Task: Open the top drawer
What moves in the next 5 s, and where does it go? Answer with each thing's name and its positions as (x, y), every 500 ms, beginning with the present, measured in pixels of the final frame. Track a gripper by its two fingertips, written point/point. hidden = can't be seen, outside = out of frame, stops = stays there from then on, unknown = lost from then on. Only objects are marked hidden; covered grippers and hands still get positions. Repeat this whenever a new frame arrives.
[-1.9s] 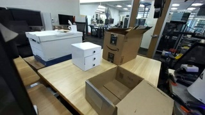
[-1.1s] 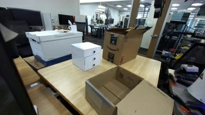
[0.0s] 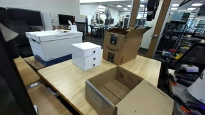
gripper: (154, 18)/(150, 20) (140, 24)/(135, 26) (122, 31)/(113, 34) (109, 39)/(98, 43) (105, 39)/(94, 43) (103, 41)/(92, 44) (104, 45)/(93, 48) (101, 47)/(92, 51) (102, 49)/(92, 52) (102, 51)/(93, 54) (101, 52)/(94, 55)

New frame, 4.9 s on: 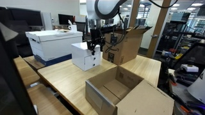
white top drawer with black knob: (87, 50) (87, 50) (87, 50) (90, 51) (95, 53) (98, 53) (98, 54) (99, 54) stops
small white drawer cabinet: (86, 56) (86, 56) (86, 56) (86, 56) (87, 57) (88, 57) (89, 57) (89, 57) (91, 57) stops
gripper: (101, 52)/(93, 55) (97, 53)/(93, 55) (95, 54)/(93, 55) (98, 54)/(96, 55) (103, 56)/(102, 57) (107, 57)/(106, 58) (108, 58)/(107, 58) (108, 59)/(106, 60) (109, 59)/(107, 60) (115, 62)/(111, 65) (117, 56)/(109, 60)

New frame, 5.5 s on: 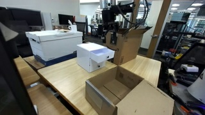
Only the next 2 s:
gripper: (114, 39)/(105, 43) (112, 32)/(103, 35) (112, 30)/(102, 32) (112, 28)/(103, 31) (113, 28)/(104, 30)

